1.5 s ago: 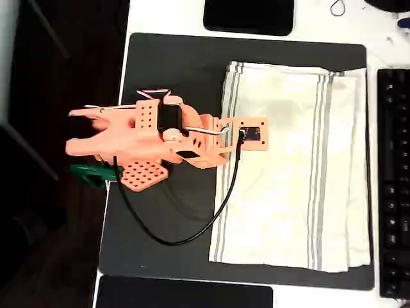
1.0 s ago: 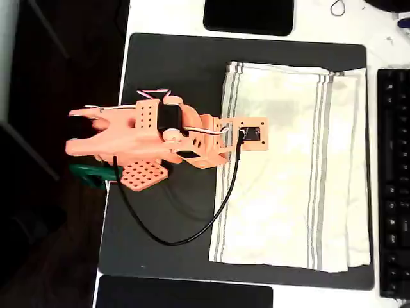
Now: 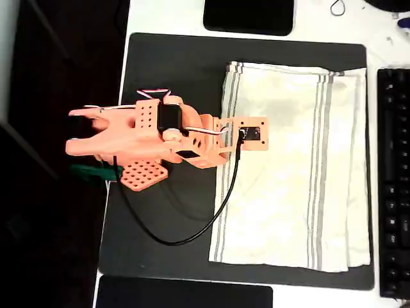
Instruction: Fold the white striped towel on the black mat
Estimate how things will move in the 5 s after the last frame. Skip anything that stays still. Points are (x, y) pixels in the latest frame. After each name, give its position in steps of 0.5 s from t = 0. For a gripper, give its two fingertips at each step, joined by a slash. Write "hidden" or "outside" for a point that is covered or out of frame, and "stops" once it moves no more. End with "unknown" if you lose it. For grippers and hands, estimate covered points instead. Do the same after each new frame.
white striped towel: (292, 167) (292, 167) (292, 167) (292, 167) (292, 167) (292, 167) (292, 167) (292, 168) (291, 170) (292, 176) (296, 188)
gripper: (200, 162)/(200, 162) (201, 162)/(201, 161) (199, 164)/(199, 163) (201, 140)/(201, 140) (230, 102)/(230, 102) (261, 91)/(262, 81) (273, 90)/(276, 73) (271, 90)/(271, 88) (270, 79)/(270, 78) (268, 125)/(269, 123) (250, 200)/(251, 199)

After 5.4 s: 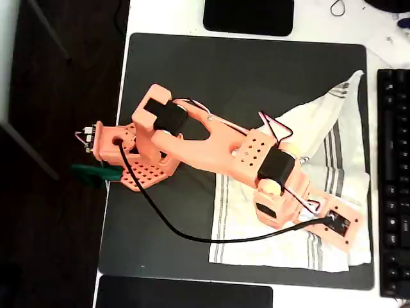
white striped towel: (297, 190) (295, 185) (292, 174) (291, 167) (291, 161) (291, 162) (291, 163) (291, 170) (290, 205) (289, 219) (288, 224)
gripper: (249, 211)/(251, 209) (248, 148)/(249, 146) (257, 104)/(257, 103) (267, 75)/(267, 73) (270, 81)/(272, 66) (271, 89)/(273, 71) (268, 91)/(268, 90) (260, 114)/(261, 113) (247, 215)/(247, 213) (252, 250)/(260, 236) (246, 221)/(258, 202)

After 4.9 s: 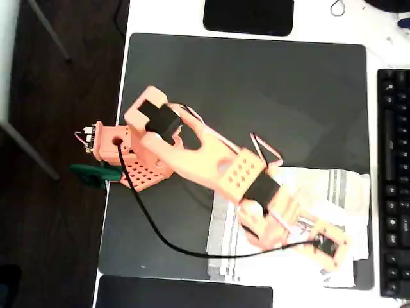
gripper: (245, 233)/(257, 214) (263, 194)/(272, 174) (291, 194)/(293, 192) (308, 263)/(309, 263) (301, 217)/(301, 216) (307, 196)/(307, 196) (305, 238)/(306, 238) (340, 255)/(341, 255) (288, 220)/(288, 220) (298, 253)/(298, 252) (308, 224)/(312, 217)

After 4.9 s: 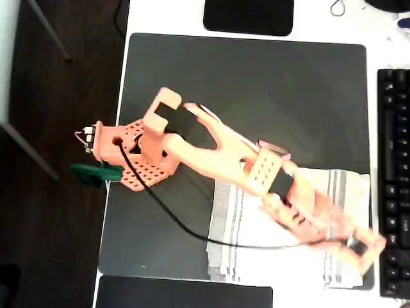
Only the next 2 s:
white striped towel: (289, 225) (289, 225) (289, 224) (296, 200) (301, 171)
gripper: (317, 246)/(319, 243) (273, 195)/(276, 175) (268, 192)/(270, 181) (285, 163)/(285, 161) (289, 122)/(288, 118)

